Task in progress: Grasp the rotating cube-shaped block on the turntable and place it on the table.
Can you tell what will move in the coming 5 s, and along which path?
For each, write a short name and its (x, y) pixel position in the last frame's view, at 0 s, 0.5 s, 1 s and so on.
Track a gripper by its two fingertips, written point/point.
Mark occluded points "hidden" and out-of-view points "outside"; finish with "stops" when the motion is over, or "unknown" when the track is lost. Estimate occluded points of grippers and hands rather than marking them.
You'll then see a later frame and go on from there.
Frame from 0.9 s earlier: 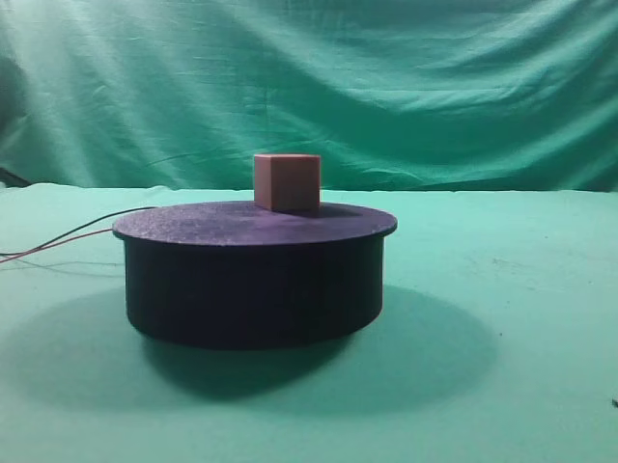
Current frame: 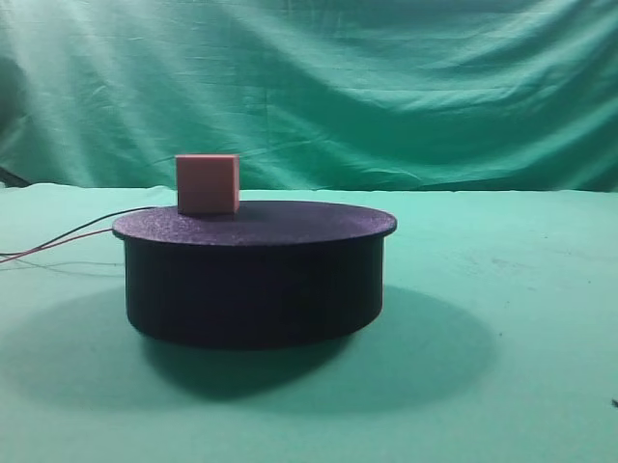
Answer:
pink cube block: (208, 184) (202, 189) (196, 194) (240, 196) (294, 195) (329, 190) (415, 119) (513, 130) (570, 269) stops
black robot gripper: outside outside outside outside (312, 46)/(410, 76) (286, 147)/(396, 157) (369, 110)/(454, 106) (473, 123)/(540, 112) (515, 219)/(606, 222) outside outside

